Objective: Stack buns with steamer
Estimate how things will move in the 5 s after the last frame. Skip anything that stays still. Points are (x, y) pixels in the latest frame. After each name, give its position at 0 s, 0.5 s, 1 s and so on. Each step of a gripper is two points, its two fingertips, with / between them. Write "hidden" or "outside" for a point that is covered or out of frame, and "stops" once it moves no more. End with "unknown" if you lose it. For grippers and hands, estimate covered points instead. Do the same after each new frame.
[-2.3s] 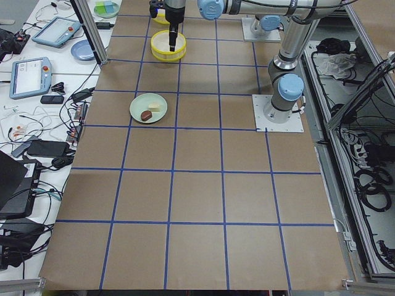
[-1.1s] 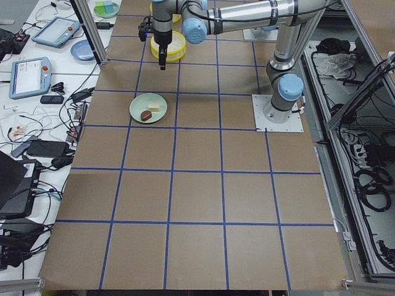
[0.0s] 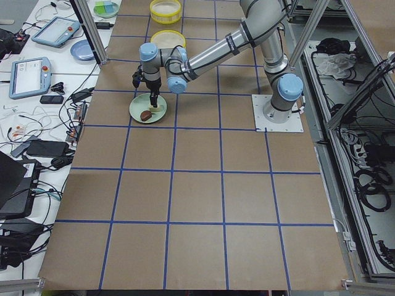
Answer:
pale yellow bun: (156, 108) (153, 105) (150, 102) (151, 82) (153, 56) (157, 42) (160, 43) (160, 44) (160, 44) hidden hidden
yellow steamer tier: (166, 10) (166, 10) (166, 10) (167, 10) (168, 10) (169, 9) (167, 7) (164, 6) (163, 9) (164, 23) (166, 29)
robot's left gripper: (156, 109)/(158, 97) (157, 112)/(159, 103) (154, 105)/(155, 103) (146, 79)/(145, 77) (152, 49)/(152, 48) (164, 43)/(164, 42) (169, 48)/(168, 42) (167, 49)/(167, 36) (155, 60)/(157, 48) (145, 86)/(149, 74) (145, 109)/(151, 98)
robot's right gripper: outside outside (167, 2)/outside (168, 5)/outside (169, 6)/(169, 5) (169, 5)/(169, 5) outside outside outside (170, 15)/(171, 14) (175, 24)/(176, 23)

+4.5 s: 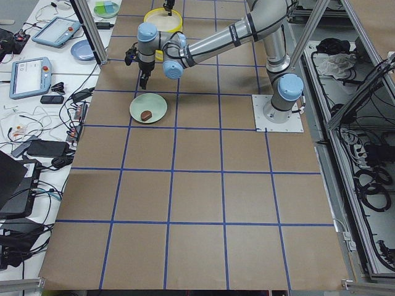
brown bun: (146, 115) (146, 115) (146, 115) (146, 115) (145, 114) (141, 106) (137, 95) (144, 70) (153, 42) (154, 40) (156, 37)
yellow steamer tier: (164, 23) (166, 29) (167, 33) (166, 34) stops
robot's left gripper: (145, 88)/(149, 75) (145, 110)/(151, 99) (145, 119)/(150, 107) (146, 120)/(150, 110) (146, 117)/(148, 114) (142, 111)/(143, 109) (139, 98)/(139, 96) (142, 66)/(142, 64) (157, 41)/(157, 39) (163, 32)/(162, 30) (169, 36)/(164, 23)
robot's right gripper: (170, 16)/(171, 15) (175, 24)/(176, 23) (174, 24)/(174, 24) (173, 26)/(173, 26) (173, 28)/(173, 27) (174, 28)/(175, 27) (174, 28)/(175, 26) (174, 15)/(177, 9) outside outside outside

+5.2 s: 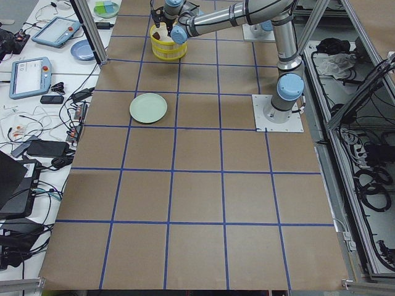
robot's left gripper: (169, 36)/(164, 22) (164, 45)/(162, 31) (161, 53)/(161, 40) (166, 58)/(168, 46) (173, 60)/(174, 48) stops

